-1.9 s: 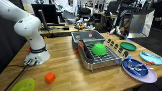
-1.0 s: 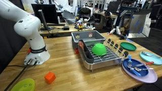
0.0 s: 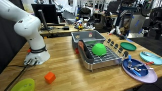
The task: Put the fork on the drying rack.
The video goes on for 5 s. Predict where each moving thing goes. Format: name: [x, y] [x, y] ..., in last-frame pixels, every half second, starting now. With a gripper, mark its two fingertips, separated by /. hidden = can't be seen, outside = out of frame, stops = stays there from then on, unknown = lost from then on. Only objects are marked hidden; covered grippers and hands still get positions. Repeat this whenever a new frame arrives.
gripper: [156, 40]/[146, 37] [150, 41]/[138, 38] [143, 45]/[132, 43] [142, 46]/[131, 44] [139, 50]/[129, 48] [138, 56]/[127, 54] [136, 56]/[126, 54] [135, 57]/[126, 56] [135, 58]/[126, 56] [132, 58]/[127, 57] [131, 58]/[128, 58]

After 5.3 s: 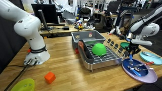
fork with blue handle: [131, 59] [133, 52] [133, 43] [130, 37] [126, 36] [125, 35] [118, 33] [111, 33] [105, 35] [94, 39] [86, 42]
gripper: [132, 57]/[129, 56] [134, 49]/[131, 49] [137, 40]/[134, 39] [130, 30]/[127, 30] [127, 30]/[124, 30] [126, 30]/[123, 30] [117, 26]/[115, 27] [108, 28]/[106, 29] [108, 27]/[106, 29] [92, 32]/[90, 34] [80, 34]/[79, 37]

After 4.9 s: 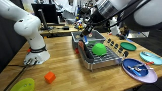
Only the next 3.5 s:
fork with blue handle: [86, 42] [85, 44] [87, 47] [88, 51] [89, 54] [89, 55] [90, 57] [90, 57]
gripper: [82, 34]/[81, 36] [80, 36]/[80, 38] [82, 41]/[82, 43] [83, 45]/[83, 47] [83, 48]/[84, 50] [84, 47]/[85, 51] [84, 40]/[86, 47] unknown

